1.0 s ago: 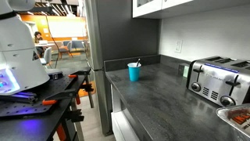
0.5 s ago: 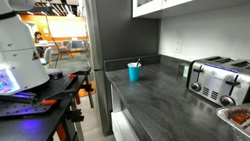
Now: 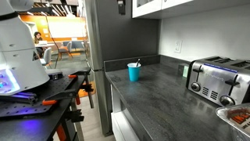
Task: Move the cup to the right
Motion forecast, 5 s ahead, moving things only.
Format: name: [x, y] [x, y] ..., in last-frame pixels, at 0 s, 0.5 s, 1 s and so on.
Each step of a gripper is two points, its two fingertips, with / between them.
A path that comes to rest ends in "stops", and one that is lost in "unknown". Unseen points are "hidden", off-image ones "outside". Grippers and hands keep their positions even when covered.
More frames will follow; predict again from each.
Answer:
blue plastic cup: [134, 72] [134, 72] [134, 72] [134, 72] [135, 72] [141, 71] [153, 70] [153, 77] [148, 83] [147, 87] [146, 91]
black and white marker: [136, 68] [136, 68] [136, 68] [136, 68] [137, 68] [143, 67] [155, 66] [157, 73] [150, 77] [150, 82] [149, 86]
gripper: [123, 12]/[124, 14] [131, 48]/[132, 44] [136, 67]/[137, 61] [137, 72]/[137, 67] [135, 73]/[135, 71] [138, 71]/[138, 70] [152, 70]/[152, 70] [152, 78]/[152, 77] [146, 83]/[146, 83] [146, 89]/[146, 89] [144, 93]/[144, 93]

